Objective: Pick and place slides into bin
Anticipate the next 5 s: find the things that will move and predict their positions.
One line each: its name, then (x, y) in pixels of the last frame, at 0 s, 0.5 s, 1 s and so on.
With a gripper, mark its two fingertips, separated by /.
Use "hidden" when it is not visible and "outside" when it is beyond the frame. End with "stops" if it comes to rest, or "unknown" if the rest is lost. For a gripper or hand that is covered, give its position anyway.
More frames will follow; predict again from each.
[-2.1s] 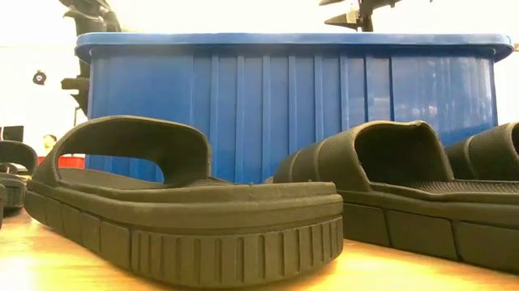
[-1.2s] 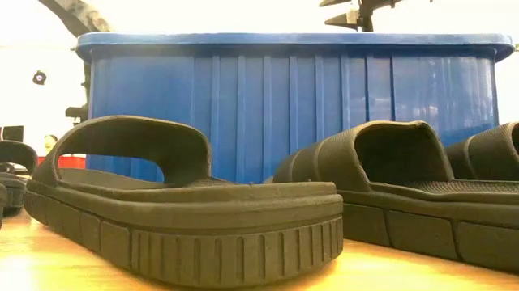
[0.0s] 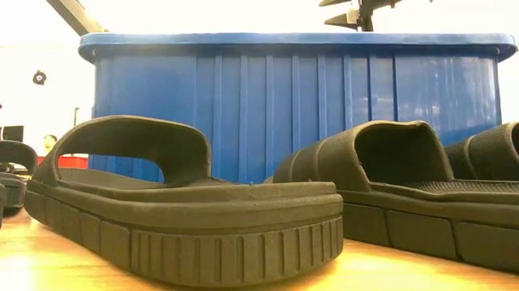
purple slide: hidden hidden hidden hidden hidden hidden hidden hidden (246, 25) (264, 32) (264, 35)
left gripper: (133, 166)/(146, 162) (136, 165)/(144, 162) (136, 148)/(144, 146) (139, 126)/(147, 125) (145, 99)/(153, 97) (152, 72)/(160, 69) (172, 54)/(180, 51) (202, 43)/(210, 39) (232, 31)/(240, 27) (256, 26)/(264, 22) (258, 35)/(265, 31)
right gripper: (324, 23)/(319, 5) (324, 23)/(319, 5) (324, 23)/(319, 5) (324, 23)/(319, 5) (324, 23)/(319, 5) (324, 23)/(319, 5) (329, 22)/(324, 5) (338, 21)/(332, 5) (346, 20)/(340, 5) (340, 16)/(336, 0) (318, 7)/(319, 3)

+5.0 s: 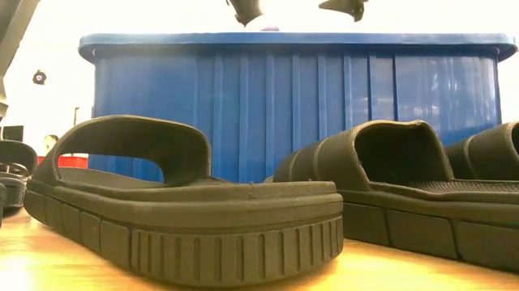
purple slide: (264, 35) (265, 35) (265, 35) (265, 35) (268, 35) (283, 29) (289, 27) hidden hidden hidden hidden
left gripper: (258, 35)/(265, 31) (258, 36)/(265, 32) (258, 37)/(265, 33) (258, 38)/(265, 34) (260, 38)/(268, 34) (269, 36)/(277, 32) (272, 36)/(284, 29) (262, 25)/(272, 20) (252, 14)/(261, 11) (246, 7)/(255, 5) (247, 5)/(257, 2)
right gripper: (318, 7)/(319, 3) (290, 15)/(288, 6) (287, 23)/(283, 13) (283, 32)/(278, 21) (285, 35)/(280, 25) (289, 31)/(285, 26) (295, 29)/(291, 25) (323, 40)/(318, 35) (350, 50)/(344, 46) (371, 63)/(364, 58) (381, 78)/(374, 74)

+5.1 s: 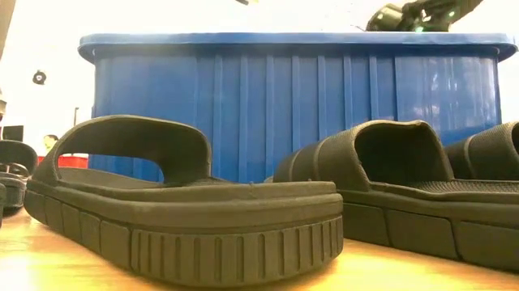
blue plastic bin: (298, 120) (298, 120) (305, 119) (311, 118) stops
left gripper: (247, 5)/(257, 2) (247, 6)/(257, 2) (247, 6)/(257, 2) (247, 6)/(257, 2) (247, 6)/(257, 3) outside outside outside outside (203, 7)/(209, 3) (208, 3)/(213, 1)
right gripper: (383, 81)/(375, 77) (376, 79)/(369, 75) (379, 78)/(367, 74) (391, 75)/(373, 70) (399, 63)/(380, 57) outside outside outside outside outside outside

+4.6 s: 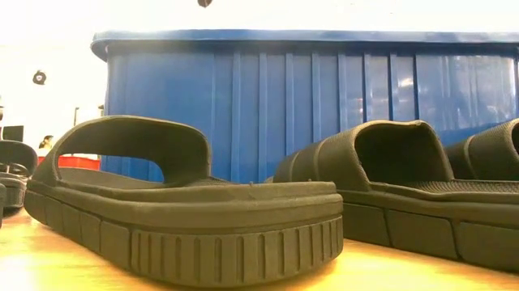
left gripper: (203, 7)/(209, 3) (209, 2)/(214, 1) outside outside (90, 33)/(96, 24) outside outside outside outside outside outside

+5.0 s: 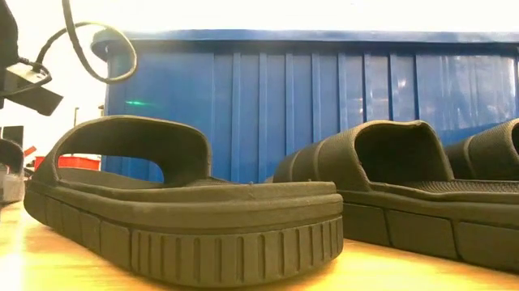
black slide: (4, 173) (10, 140) hidden hidden hidden hidden hidden (308, 30) (306, 32) (302, 33) (300, 32)
left gripper: outside (2, 93)/(11, 87) outside outside outside outside outside (295, 39)/(304, 33) (294, 40)/(304, 33) stops

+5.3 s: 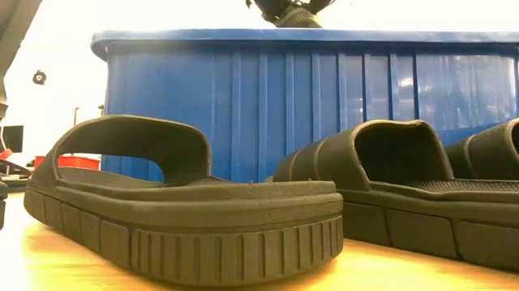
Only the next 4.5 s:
black slide: (300, 28) (302, 26) (310, 15) (317, 10) (349, 15) (344, 26) (338, 37) stops
left gripper: (290, 35)/(300, 28) (291, 33)/(301, 27) (292, 29)/(307, 19) (292, 27)/(308, 12) outside outside (294, 6)/(303, 3) (299, 36)/(313, 28) (304, 48)/(319, 37) (307, 52)/(322, 40)
right gripper: (302, 21)/(296, 7) (302, 19)/(298, 12) (311, 10)/(307, 4) (319, 5)/(315, 1) (341, 11)/(336, 8) (338, 25)/(333, 21) (335, 39)/(330, 34) (332, 42)/(328, 36) stops

